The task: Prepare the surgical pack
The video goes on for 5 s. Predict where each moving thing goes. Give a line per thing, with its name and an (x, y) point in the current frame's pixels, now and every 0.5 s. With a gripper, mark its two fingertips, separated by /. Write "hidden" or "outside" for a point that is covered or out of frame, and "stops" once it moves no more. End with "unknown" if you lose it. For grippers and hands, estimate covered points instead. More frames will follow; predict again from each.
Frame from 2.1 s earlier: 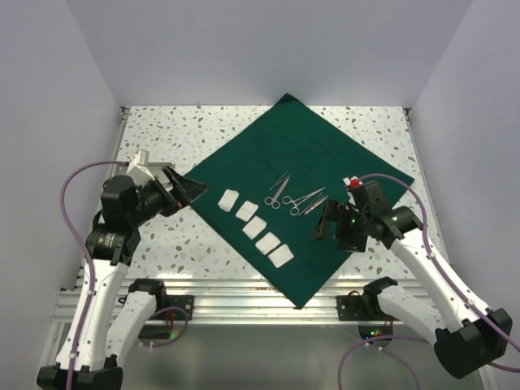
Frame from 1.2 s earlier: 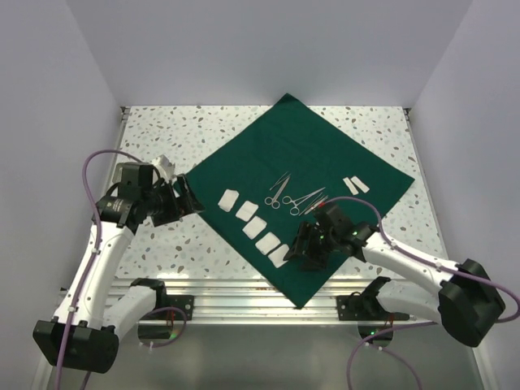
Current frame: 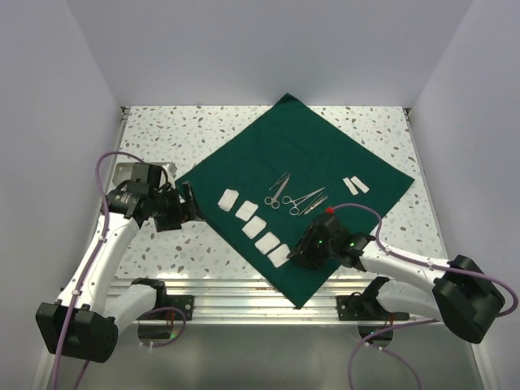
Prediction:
white gauze pad: (280, 256) (280, 256) (280, 256) (280, 256) (278, 252) (271, 246) (260, 238) (259, 239) (262, 241) (265, 242) (266, 243)
robot's right gripper: (288, 256)/(295, 261) (285, 257)/(292, 262) (284, 256)/(290, 260) (285, 255)/(291, 259) (286, 254)/(288, 255) (274, 236)/(274, 236) (264, 234)/(264, 234) (265, 233)/(265, 233) (270, 238)/(270, 238) (272, 242)/(272, 242) (273, 241)/(277, 244)

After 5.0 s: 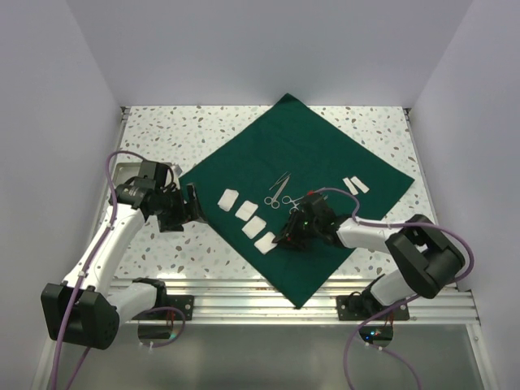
white gauze pad: (266, 243) (265, 243) (264, 241) (260, 237) (251, 226) (243, 220) (239, 217) (242, 223) (247, 223) (248, 223) (251, 226)
white gauze pad: (267, 243) (267, 243) (265, 242) (261, 237) (251, 227) (244, 220) (240, 218) (243, 223) (248, 224) stops
robot's right gripper: (273, 241)/(277, 244) (272, 241)/(278, 245) (270, 240)/(274, 243) (271, 238)/(271, 238) (255, 220)/(255, 220) (246, 217)/(246, 217) (243, 212)/(243, 212) (249, 219)/(249, 219) (255, 221)/(255, 221) (257, 222)/(257, 222) (260, 223)/(260, 223)

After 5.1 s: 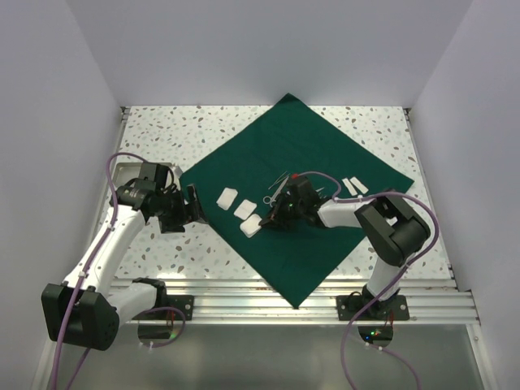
white gauze pad: (251, 226) (252, 226) (252, 226) (252, 226) (252, 226) (252, 226) (252, 228) (251, 236) (249, 245) (249, 243) (239, 231)
white gauze pad: (252, 226) (253, 226) (253, 226) (253, 226) (253, 226) (253, 226) (252, 228) (251, 236) (249, 245) (249, 244) (239, 232)
white gauze pad: (253, 226) (253, 226) (253, 226) (253, 226) (253, 226) (253, 226) (252, 228) (252, 237) (250, 246) (250, 245) (240, 233)
robot's left gripper: (186, 229)/(208, 221) (186, 229)/(208, 221) (187, 230)/(208, 221) (186, 232)/(207, 223) (187, 235)/(207, 226) (187, 236)/(208, 227) (196, 228)/(215, 220) (218, 212)/(230, 215) (242, 230)/(244, 239) (244, 238)/(245, 242) (243, 225)/(243, 225)
robot's right gripper: (260, 224)/(260, 224) (260, 217)/(269, 221) (261, 219)/(271, 217) (255, 224)/(264, 221) (252, 221)/(262, 217) (251, 225)/(257, 222) (255, 225)/(255, 225) (255, 241)/(255, 240) (252, 241)/(252, 241) (250, 239)/(250, 239) (255, 226)/(264, 221)

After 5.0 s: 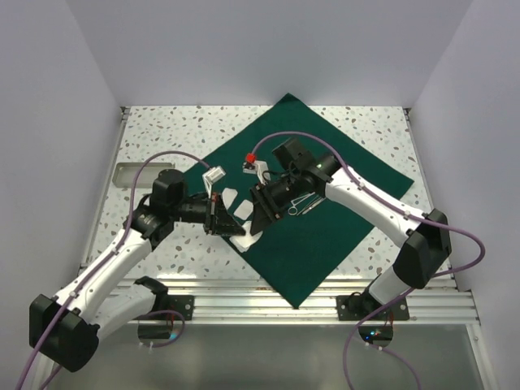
white gauze pad: (245, 236) (184, 183) (161, 171) stops
white gauze pad: (245, 237) (184, 183) (161, 171) stops
white gauze pad: (246, 239) (184, 183) (161, 172) stops
robot's left gripper: (245, 231)/(245, 231) (184, 178)/(184, 178) (158, 166)/(158, 166) (163, 167)/(163, 167) (162, 170)/(162, 170) (159, 174)/(160, 173) (146, 174)/(158, 169) (164, 184)/(176, 179) (174, 203)/(185, 199) stops
robot's right gripper: (252, 232)/(257, 228) (285, 225)/(299, 222) (286, 229)/(300, 226) (287, 227)/(301, 224) (286, 225)/(300, 223) (286, 225)/(300, 222) (277, 216)/(292, 215) (251, 209)/(262, 213) (251, 208)/(258, 211) (250, 206)/(255, 208) (248, 202)/(248, 202)

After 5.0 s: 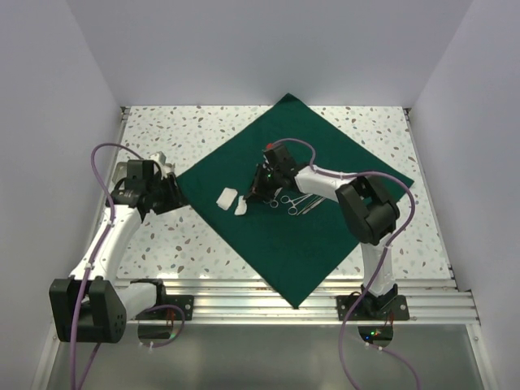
white gauze pad: (241, 206) (220, 196) (217, 197) (223, 197) (225, 197) (225, 197) (225, 197) (225, 197) (225, 198) (231, 199) (251, 205)
white gauze pad: (227, 199) (227, 199) (227, 199) (227, 199) (227, 199) (227, 199) (227, 199) (227, 199) (226, 199) (232, 200) (253, 206)
robot's left gripper: (177, 206)/(187, 202) (177, 207)/(187, 203) (177, 208)/(189, 204) (179, 210)/(191, 206) (179, 209)/(191, 205) (180, 210)/(192, 206) (180, 211)/(192, 207) (180, 210)/(193, 206) (181, 209)/(194, 205) (192, 200)/(204, 196) (230, 198)/(237, 201)
robot's right gripper: (244, 199)/(244, 199) (219, 188)/(219, 188) (221, 190)/(221, 190) (231, 195)/(231, 195) (233, 194)/(233, 194) (232, 190)/(237, 193) (231, 191)/(239, 195) (229, 192)/(237, 196) (230, 193)/(233, 195) (237, 193)/(237, 194) (258, 203)/(258, 203)

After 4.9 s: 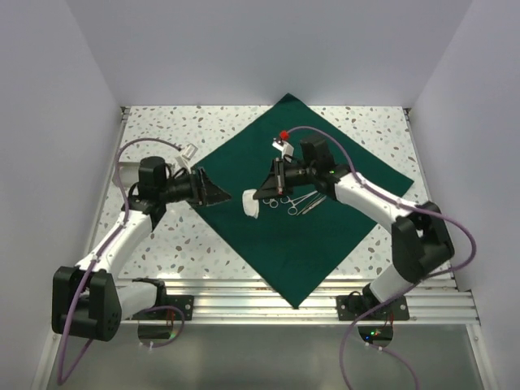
white gauze pad: (250, 203) (254, 212) (256, 214) (228, 201) (186, 183) (143, 166) (145, 170) (147, 173) (147, 175) (146, 175) hidden
white gauze pad: (252, 204) (256, 212) (257, 215) (229, 202) (186, 184) (144, 167) (145, 170) (147, 174) (147, 175) (146, 175) hidden
robot's left gripper: (223, 196)/(231, 196) (244, 202)/(246, 211) (254, 209)/(255, 218) (255, 212)/(255, 212) (189, 176)/(189, 176) (141, 164)/(141, 164) (146, 169)/(146, 169) (150, 178)/(150, 178) (147, 180)/(148, 180) (130, 179)/(148, 176) (162, 161)/(181, 158)
robot's right gripper: (255, 197)/(255, 197) (260, 209)/(260, 209) (260, 207)/(260, 207) (257, 200)/(260, 201) (272, 203)/(286, 203) (277, 217)/(291, 216) (274, 218)/(287, 217) (273, 218)/(286, 218) (273, 219)/(286, 219) (272, 218)/(286, 218) (303, 187)/(318, 190)

